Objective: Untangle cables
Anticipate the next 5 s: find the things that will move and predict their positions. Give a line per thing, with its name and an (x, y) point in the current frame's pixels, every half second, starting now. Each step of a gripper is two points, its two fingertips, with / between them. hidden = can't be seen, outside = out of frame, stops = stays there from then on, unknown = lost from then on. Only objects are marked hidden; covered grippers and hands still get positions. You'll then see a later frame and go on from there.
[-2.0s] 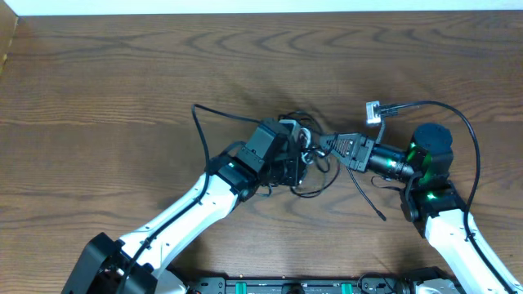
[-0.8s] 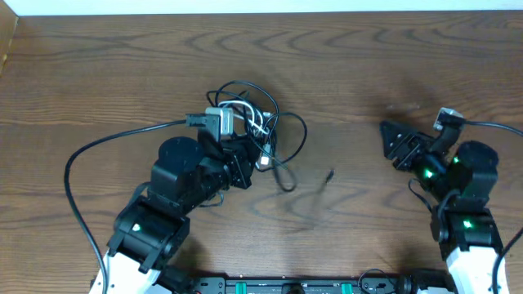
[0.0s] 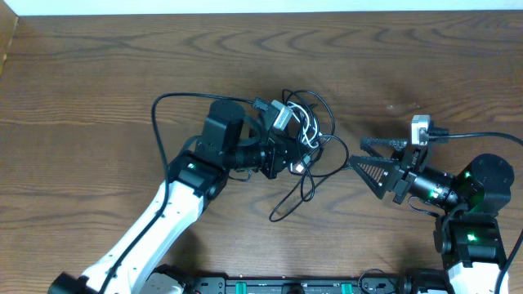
black cable: (311, 155) (316, 160) (316, 166) (316, 172) (306, 184) (295, 183) (290, 180) (289, 178) (288, 178) (283, 145) (289, 145)
white cable: (304, 129) (313, 139) (312, 146) (313, 153) (308, 160) (297, 156) (290, 155) (288, 155) (288, 157) (283, 118) (297, 118)
robot's left gripper: (306, 148)/(307, 149) (316, 159)/(317, 160) (313, 167)/(314, 168) (315, 170)/(316, 171) (309, 183)/(310, 184) (280, 167)/(295, 175) (274, 150)/(304, 166) (238, 142)/(273, 129) (280, 143)/(298, 137) (274, 92)/(274, 91) (293, 95)/(293, 95)
robot's right gripper: (352, 159)/(362, 143) (341, 146)/(351, 137) (325, 142)/(334, 131) (308, 138)/(313, 134) (353, 106)/(353, 106) (406, 108)/(406, 108) (382, 141)/(395, 146) (365, 162)/(384, 168) (347, 174)/(367, 177) (337, 180)/(358, 181) (327, 188)/(335, 172)

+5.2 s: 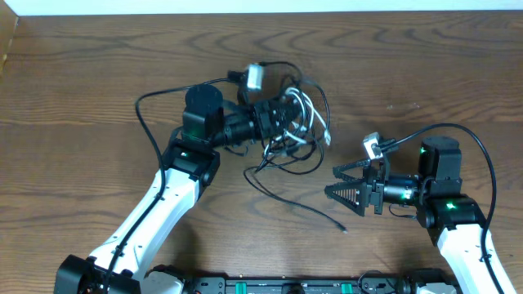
black cable: (293, 145) (294, 147) (294, 147) (294, 149) (294, 149) (295, 149) (294, 150) (294, 154) (293, 160) (281, 165) (266, 163)
white cable: (303, 118) (302, 128) (301, 128) (302, 133) (302, 134) (303, 134) (301, 135) (302, 137) (308, 141) (296, 146) (270, 137)
robot's left gripper: (302, 112)/(302, 112) (304, 123)/(305, 124) (305, 124)/(305, 124) (305, 127)/(306, 128) (305, 128)/(306, 128) (305, 128)/(306, 128) (305, 128)/(306, 128) (305, 135)/(305, 136) (306, 141)/(307, 141) (301, 144)/(302, 145) (270, 122)/(271, 121)
robot's right gripper: (327, 190)/(334, 173) (332, 186)/(330, 159) (322, 148)/(327, 137) (321, 126)/(329, 121) (317, 122)/(323, 115) (329, 126)/(335, 114) (310, 130)/(315, 124) (313, 122)/(313, 122) (326, 118)/(326, 118) (397, 101)/(397, 101) (398, 137)/(402, 139)

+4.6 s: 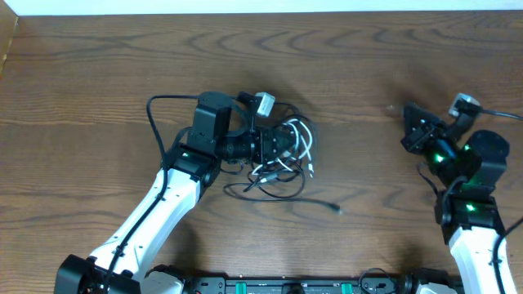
black cable: (278, 166) (270, 167) (283, 182) (279, 186) (275, 183) (290, 165) (302, 160) (312, 163) (335, 158) (363, 150) (359, 150)
white cable: (293, 147) (273, 143) (287, 165) (282, 164) (279, 166) (287, 141) (296, 133) (307, 144) (333, 143) (366, 133) (359, 132)
robot's left gripper: (296, 141)/(297, 141) (266, 119)/(269, 116) (265, 158)/(295, 144) (233, 167)/(269, 160) (260, 162)/(261, 161) (276, 137)/(277, 136) (285, 134)/(286, 133) (293, 144)/(294, 143) (291, 168)/(293, 168) (236, 166)/(260, 160) (245, 152)/(279, 141)
robot's right gripper: (406, 107)/(406, 107) (395, 144)/(400, 148) (380, 161)/(395, 173) (353, 168)/(373, 180) (337, 170)/(358, 181) (327, 175)/(344, 185) (301, 160)/(315, 158) (321, 155)/(321, 155) (362, 145)/(362, 145) (408, 137)/(408, 137) (381, 137)/(381, 137)

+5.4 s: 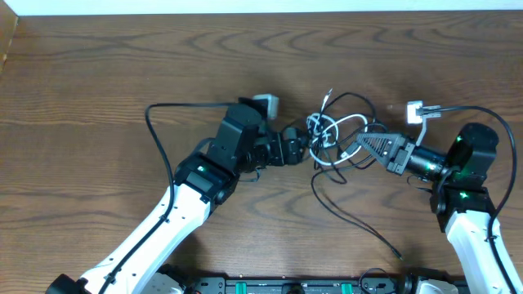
black cable: (343, 155) (341, 162) (340, 169) (324, 160) (301, 158) (281, 182) (263, 207) (257, 184) (268, 141) (270, 142) (251, 165)
white cable: (331, 135) (330, 139) (329, 143) (314, 140) (293, 145) (273, 173) (256, 192) (253, 173) (261, 128) (267, 131) (249, 156)
robot's left gripper: (279, 135)/(312, 137) (301, 145)/(329, 152) (317, 163)/(318, 163) (299, 140)/(300, 141) (278, 137)/(279, 138) (262, 154)/(263, 156) (262, 157)/(263, 158) (246, 110)/(247, 111) (254, 63)/(255, 63) (267, 75)/(268, 75) (277, 81)/(278, 83)
robot's right gripper: (358, 137)/(358, 137) (339, 145)/(339, 145) (340, 140)/(340, 140) (340, 141)/(340, 140) (343, 136)/(344, 135) (380, 142)/(383, 144) (408, 100)/(424, 111) (341, 125)/(356, 128) (296, 155)/(316, 152) (302, 125)/(320, 135) (282, 150)/(283, 150)

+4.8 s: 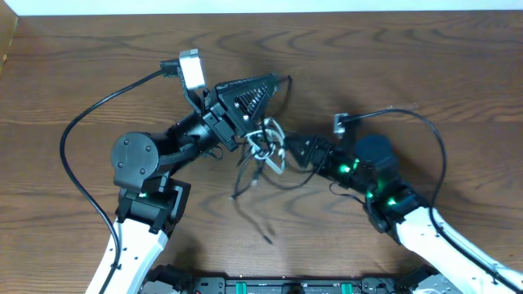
black cable: (266, 155) (229, 180) (228, 181) (227, 181) (232, 183) (259, 127) (278, 114) (287, 129) (296, 137) (306, 143) (313, 146)
white cable: (267, 144) (221, 175) (223, 175) (224, 173) (231, 170) (259, 121) (274, 110) (283, 125) (295, 134) (311, 143) (317, 143)
robot's left gripper: (275, 78)/(276, 80) (281, 96)/(285, 97) (225, 149)/(254, 135) (193, 183)/(215, 150) (219, 178)/(225, 165) (264, 89)/(266, 89) (273, 115)/(275, 115) (274, 119)/(276, 119) (281, 121)/(282, 122) (291, 145)/(291, 146) (289, 139)/(290, 140)
robot's right gripper: (286, 141)/(300, 149) (291, 134)/(291, 134) (306, 144)/(314, 144) (311, 152)/(322, 154) (311, 152)/(323, 154) (309, 157)/(324, 159) (295, 147)/(303, 131) (297, 145)/(300, 140) (306, 143)/(306, 143) (371, 124)/(371, 124) (401, 136)/(405, 140)

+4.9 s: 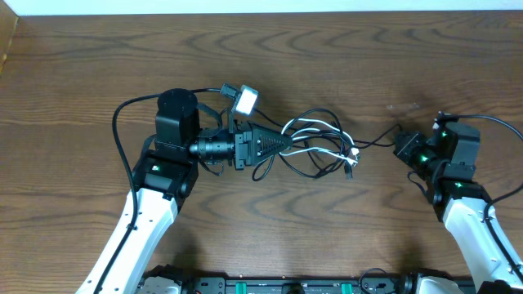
black cable: (315, 145) (309, 149) (283, 149) (294, 151) (296, 155) (306, 155) (309, 145) (340, 123) (301, 153) (280, 170) (275, 173)
white cable: (320, 142) (305, 147) (287, 147) (300, 150) (302, 154) (311, 155) (324, 133) (369, 116) (349, 149) (325, 170) (303, 176)
robot's left gripper: (291, 141)/(291, 142) (278, 141)/(280, 141) (269, 132)/(272, 131) (291, 139)/(294, 139) (303, 135)/(305, 135) (316, 138)/(319, 139) (314, 162)/(319, 163) (267, 171)/(280, 171) (235, 173)/(249, 169) (194, 165)/(204, 155) (212, 163)/(237, 139)
robot's right gripper: (400, 135)/(402, 137) (395, 135)/(412, 150) (358, 140)/(376, 154) (319, 141)/(339, 137) (314, 150)/(328, 148) (313, 152)/(318, 151) (336, 134)/(336, 134) (381, 111)/(381, 111) (406, 111)/(407, 112) (446, 124)/(450, 130) (434, 134)/(440, 148)

